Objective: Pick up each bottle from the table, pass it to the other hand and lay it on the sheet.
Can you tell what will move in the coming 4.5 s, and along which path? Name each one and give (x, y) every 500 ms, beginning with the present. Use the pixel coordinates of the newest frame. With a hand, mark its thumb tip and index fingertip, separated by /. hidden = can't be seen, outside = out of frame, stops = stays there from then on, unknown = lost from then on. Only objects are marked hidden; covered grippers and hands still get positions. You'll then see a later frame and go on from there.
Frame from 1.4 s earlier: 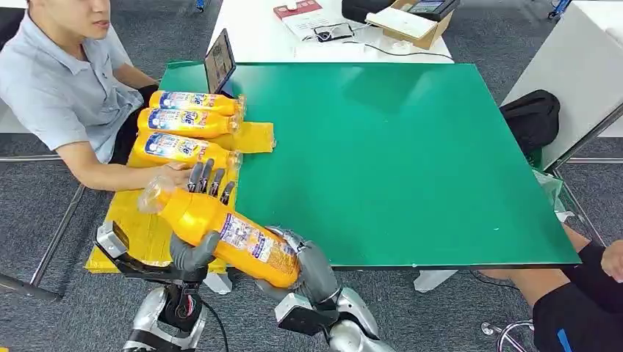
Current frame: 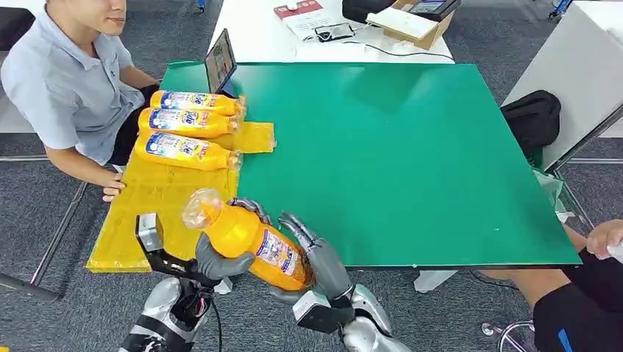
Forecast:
orange drink bottle: (252, 244) (251, 239) (215, 199) (203, 187) (198, 183) (192, 192) (183, 209) (188, 212) stops
left robot hand: (253, 256)/(261, 207) (257, 244)/(262, 206) (234, 199)/(224, 166) (233, 187)/(222, 157) (239, 185)/(230, 158) (237, 199)/(230, 170) (230, 223)/(224, 190) (227, 234)/(232, 181) (239, 210)/(231, 168) (224, 192)/(205, 147)
right robot hand: (270, 289)/(280, 221) (272, 281)/(288, 209) (290, 270)/(304, 200) (299, 264)/(306, 196) (305, 259)/(304, 194) (307, 260)/(303, 195) (305, 264)/(301, 200) (305, 269)/(300, 206) (309, 268)/(306, 205) (304, 269)/(315, 202)
human hand on the right: (611, 242)/(603, 256) (606, 236)/(597, 250) (608, 233)/(597, 244) (609, 232)/(599, 243) (610, 232)/(600, 244) (609, 233)/(599, 244) (605, 233)/(596, 245) (604, 233)/(594, 247) (609, 230)/(599, 244) outside
second right human hand: outside outside outside outside (479, 335)/(474, 344) (496, 336)/(480, 342) (524, 338)/(489, 339) (566, 330)/(523, 327) (585, 328)/(558, 339) outside

